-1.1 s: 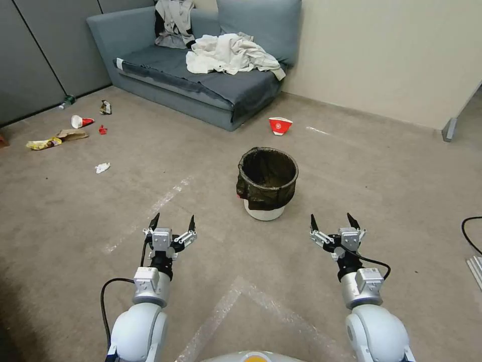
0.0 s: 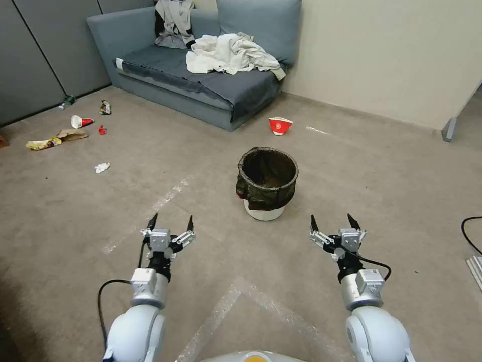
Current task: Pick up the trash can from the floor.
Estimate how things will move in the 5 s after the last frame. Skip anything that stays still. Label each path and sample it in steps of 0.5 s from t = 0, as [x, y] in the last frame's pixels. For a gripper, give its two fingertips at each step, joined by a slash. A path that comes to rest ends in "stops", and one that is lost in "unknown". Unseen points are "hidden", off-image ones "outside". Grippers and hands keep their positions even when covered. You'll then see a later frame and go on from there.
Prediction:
trash can with black liner: [267, 183] [266, 183] [257, 183] [235, 183] [220, 190] [217, 204] [216, 214] stops
robot's left gripper: [156, 214]/[191, 215] [104, 209]/[152, 207] [105, 211]/[154, 210] [106, 213]/[154, 212] [105, 212]/[153, 210] [111, 209]/[157, 209] [115, 199]/[159, 200] [143, 195]/[177, 194] [166, 201]/[195, 199] [170, 208]/[197, 204] [180, 210]/[199, 207]
robot's right gripper: [349, 212]/[313, 212] [376, 211]/[333, 204] [377, 212]/[333, 204] [378, 211]/[334, 203] [377, 212]/[333, 204] [373, 214]/[330, 206] [368, 213]/[325, 207] [353, 221]/[314, 218] [348, 230]/[310, 227] stops

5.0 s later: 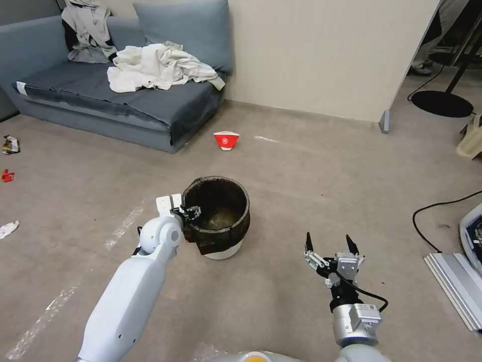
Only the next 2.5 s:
trash can with black liner: [215, 216] [218, 216] [221, 198] [211, 212] [207, 225] [206, 224]
robot's left gripper: [180, 210]/[199, 207] [188, 207]/[192, 206] [191, 190]/[192, 189] [175, 212]/[177, 211] [171, 215]/[172, 215] [170, 213]/[171, 213]
robot's right gripper: [347, 233]/[308, 230] [347, 232]/[309, 229] [349, 229]/[311, 226] [351, 224]/[312, 221] [352, 222]/[313, 218] [356, 220]/[316, 216]

